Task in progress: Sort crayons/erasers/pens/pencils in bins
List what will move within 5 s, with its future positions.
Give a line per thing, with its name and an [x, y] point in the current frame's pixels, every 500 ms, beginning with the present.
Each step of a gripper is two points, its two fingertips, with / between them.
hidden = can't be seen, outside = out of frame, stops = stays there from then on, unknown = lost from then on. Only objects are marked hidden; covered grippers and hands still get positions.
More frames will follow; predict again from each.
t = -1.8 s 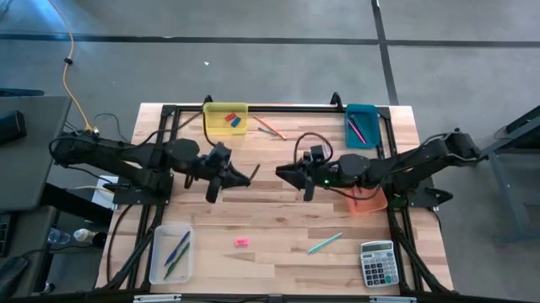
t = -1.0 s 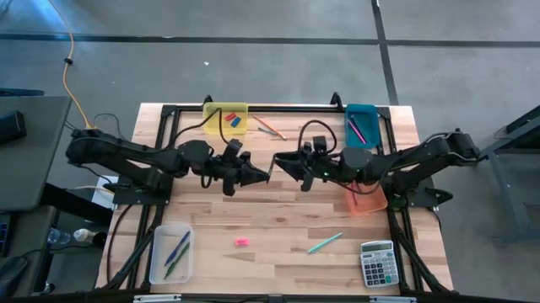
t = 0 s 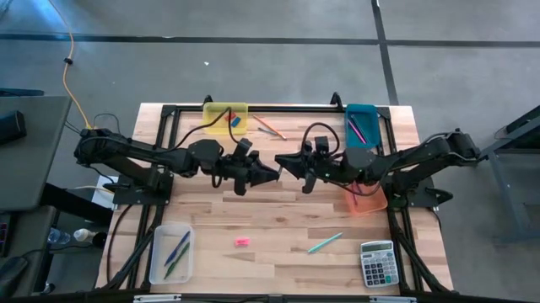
dark brown crayon: [280, 172] [298, 145] [332, 154] [348, 180] [354, 179] [359, 177] stops
robot's left gripper: [280, 176]/[279, 178] [276, 159]/[274, 165] [268, 153]/[267, 159] [267, 147]/[268, 151] [260, 140]/[260, 141] [242, 134]/[242, 134] [232, 130]/[232, 130] [232, 130]/[232, 130] [230, 136]/[230, 136] stops
robot's right gripper: [276, 156]/[276, 156] [294, 133]/[294, 133] [346, 150]/[346, 150] [355, 176]/[355, 176] [355, 179]/[357, 178] [353, 173]/[360, 172] [330, 141]/[330, 141] [312, 143]/[313, 143] [317, 151]/[323, 150] [326, 155]/[332, 153] [327, 153]/[333, 151]

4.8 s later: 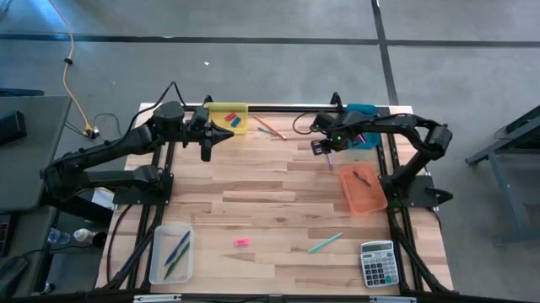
lavender pen: [327, 155] [327, 155] [326, 153] [310, 144] [286, 141] [278, 143] [277, 148] [272, 148] [251, 145] [205, 201] [174, 242]
robot's left gripper: [234, 134]/[234, 134] [234, 135]/[234, 135] [234, 137]/[234, 137] [242, 136]/[242, 136] [256, 134]/[255, 137] [266, 134]/[265, 139] [281, 132]/[280, 137] [280, 132]/[280, 133] [258, 133]/[258, 133] [223, 190]/[224, 191] [190, 219]/[190, 219]
robot's right gripper: [327, 152]/[333, 150] [323, 156]/[329, 154] [325, 155]/[326, 155] [305, 148]/[306, 148] [283, 138]/[283, 138] [277, 142]/[277, 141] [276, 148]/[276, 147] [275, 149]/[276, 145] [288, 128]/[291, 121] [297, 118]/[297, 118] [297, 120]/[297, 120]

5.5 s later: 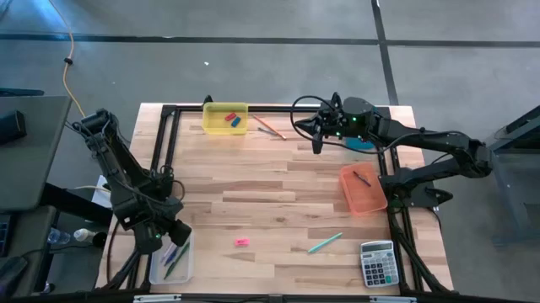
robot's left gripper: [185, 229]/[186, 230] [184, 239]/[185, 240] [190, 232]/[191, 233] [190, 233]/[192, 235] [185, 235]/[189, 241] [197, 217]/[197, 218] [221, 177]/[221, 177] [232, 169]/[232, 169] [234, 156]/[234, 156] stops
robot's right gripper: [295, 124]/[295, 124] [295, 125]/[295, 125] [295, 123]/[295, 123] [295, 123]/[295, 123] [295, 122]/[295, 122] [296, 121]/[296, 121] [296, 120]/[296, 120] [289, 128]/[289, 128] [282, 135]/[282, 135] stops

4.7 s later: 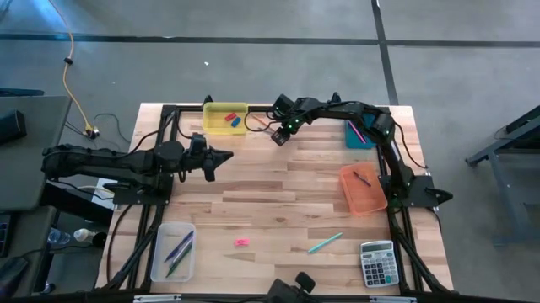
orange pencil: [270, 127] [270, 127] [273, 127] [279, 127] [313, 116] [353, 125] [364, 124] [362, 124] stops
robot's right gripper: [281, 138]/[284, 134] [285, 140]/[288, 137] [288, 141]/[288, 140] [293, 141]/[294, 141] [321, 126]/[321, 126] [368, 144]/[369, 144] [376, 148]/[377, 148] [373, 144]/[373, 144] stops

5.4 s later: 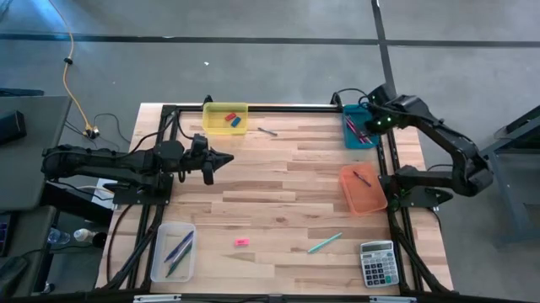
robot's right gripper: [367, 133]/[370, 133] [354, 136]/[354, 136] [342, 127]/[342, 127] [298, 126]/[298, 126] [273, 132]/[274, 130] [273, 137]/[276, 131] [274, 137]/[276, 134] stops

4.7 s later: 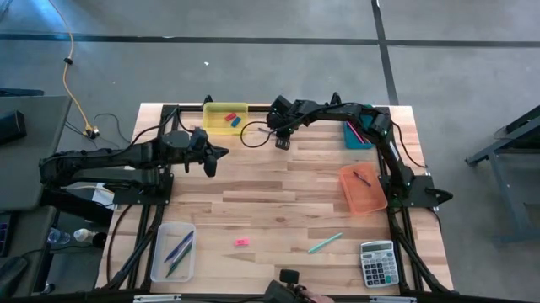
gray crayon: [267, 131] [267, 131] [267, 131] [267, 131] [268, 132] [269, 132] [263, 144] [255, 151] [252, 152] hidden hidden
robot's left gripper: [229, 151]/[229, 151] [229, 151]/[229, 151] [229, 152]/[229, 152] [229, 152]/[229, 152] [229, 152]/[229, 152] [229, 152]/[229, 152] [229, 152]/[229, 152] [238, 158]/[238, 158] [249, 157]/[251, 157] [249, 157]/[257, 154] [248, 160]/[256, 157]
robot's right gripper: [278, 137]/[278, 134] [278, 137]/[279, 135] [280, 135]/[280, 135] [271, 130]/[273, 126] [275, 137]/[277, 132] [275, 137]/[276, 135] [288, 131]/[288, 131] [298, 131]/[298, 131] [322, 127]/[322, 127] stops

